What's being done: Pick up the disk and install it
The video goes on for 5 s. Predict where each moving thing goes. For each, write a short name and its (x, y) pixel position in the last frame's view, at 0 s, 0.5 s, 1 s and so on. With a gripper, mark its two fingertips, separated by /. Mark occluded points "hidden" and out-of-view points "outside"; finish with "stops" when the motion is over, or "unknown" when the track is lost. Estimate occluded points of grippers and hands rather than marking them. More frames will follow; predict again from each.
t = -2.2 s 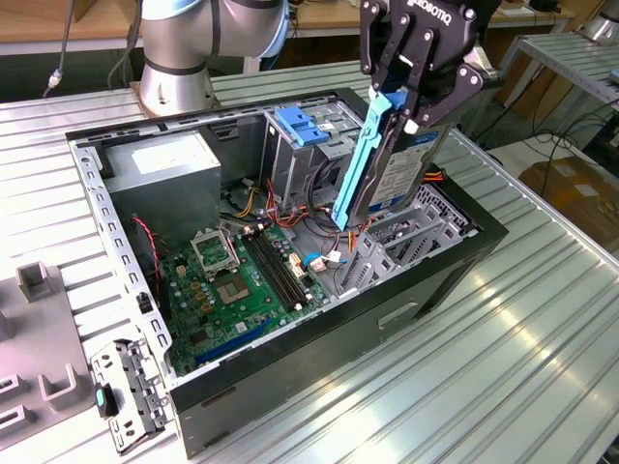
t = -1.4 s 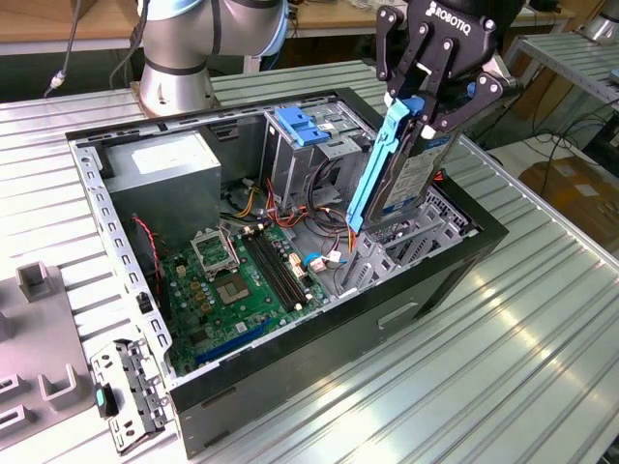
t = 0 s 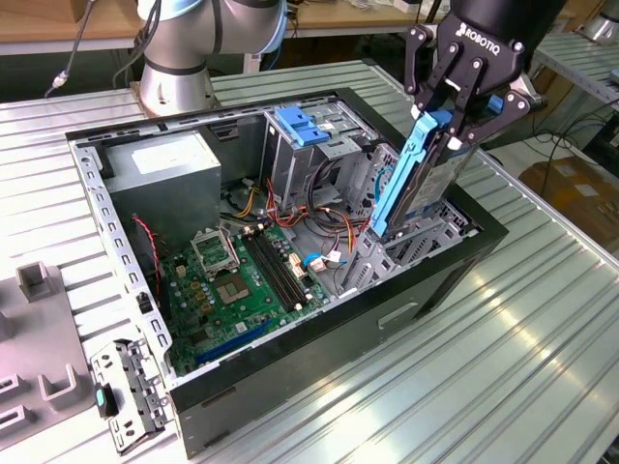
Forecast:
hard disk in blue caddy: (431, 171) (431, 172) (430, 173) (429, 174) (428, 176) (426, 179) (424, 182) (423, 186) (423, 186) (421, 188) (419, 191)
gripper: (418, 141)/(437, 158) (418, 147)/(437, 164) (419, 148)/(438, 164) (417, 148)/(436, 164) (416, 149)/(434, 166) (414, 154)/(432, 170) (412, 158)/(430, 174) (412, 159)/(429, 175) (412, 159)/(429, 175) (411, 160)/(428, 176) (408, 165)/(425, 181)

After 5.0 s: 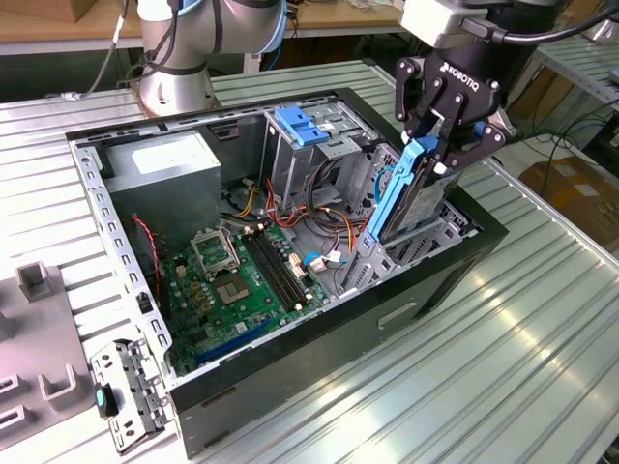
hard disk in blue caddy: (419, 191) (414, 200) (409, 208) (404, 216) (401, 220) (391, 240) (387, 249) stops
gripper: (408, 165)/(425, 181) (403, 176)/(419, 193) (399, 185)/(415, 201) (395, 195)/(410, 210) (393, 200)/(408, 216) (392, 199)/(409, 217) (390, 197)/(412, 220) (394, 207)/(403, 217) (398, 212)/(398, 213) stops

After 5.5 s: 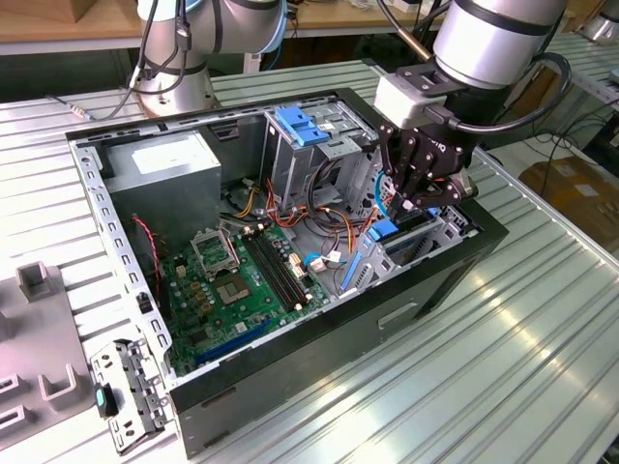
gripper: (398, 213)/(398, 213) (402, 211)/(402, 211) (406, 209)/(407, 209) (408, 208)/(408, 209) (408, 208)/(409, 208) (409, 207)/(410, 207) (417, 203)/(417, 204) (425, 199)/(426, 199) (427, 196)/(427, 196) (429, 193)/(429, 193) (430, 186)/(431, 186)

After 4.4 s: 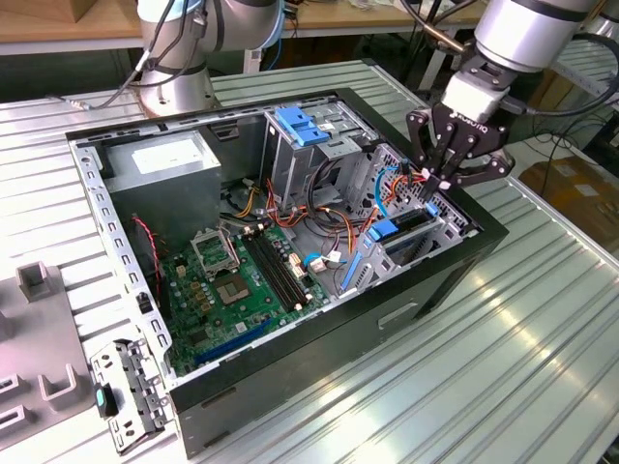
gripper: (428, 194)/(429, 194) (430, 187)/(430, 187) (434, 183)/(434, 183) (441, 175)/(441, 175) (443, 174)/(444, 174) (448, 172)/(449, 172) (448, 169)/(455, 172) (446, 169)/(456, 173) (443, 170)/(458, 176) stops

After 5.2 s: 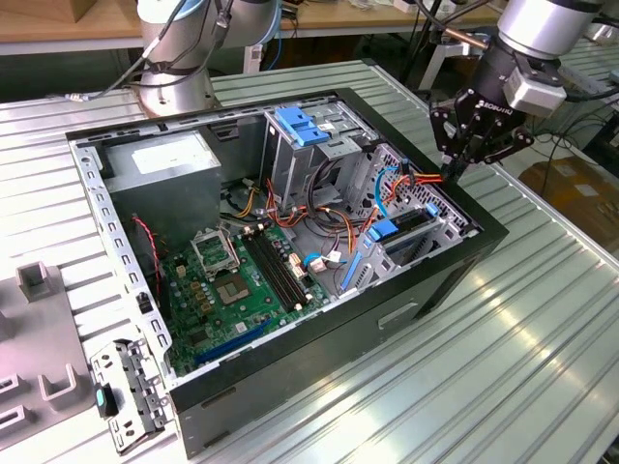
gripper: (443, 173)/(455, 176) (448, 171)/(453, 172) (449, 170)/(453, 171) (448, 170)/(453, 172) (445, 171)/(450, 173) (441, 173)/(445, 175) (439, 174)/(444, 176) (439, 174)/(443, 176) (438, 174)/(443, 177) (438, 175)/(442, 177) (434, 176)/(438, 179)

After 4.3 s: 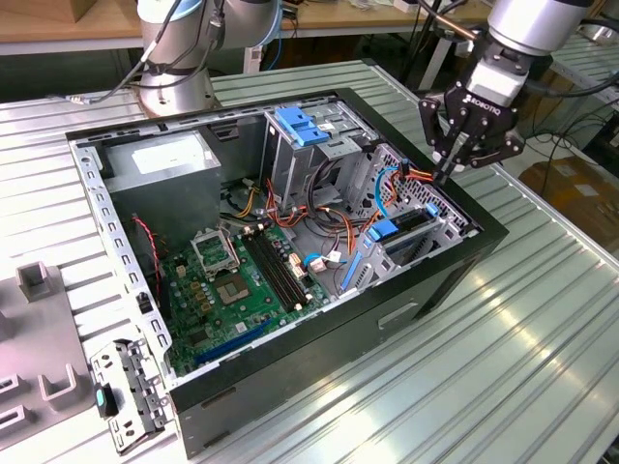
multicoloured power cable with black connector: (407, 177) (406, 177) (405, 177) (405, 177) (403, 177) (402, 178) (400, 179) (400, 180) (399, 180) stops
gripper: (438, 175)/(443, 177) (434, 176)/(439, 179) (434, 176)/(438, 179) (433, 176)/(438, 179) (433, 177)/(437, 180) (429, 178)/(433, 181) (427, 180)/(431, 183) (426, 180)/(430, 183) (423, 181)/(427, 185) (423, 185)/(426, 188) (420, 190)/(424, 193)

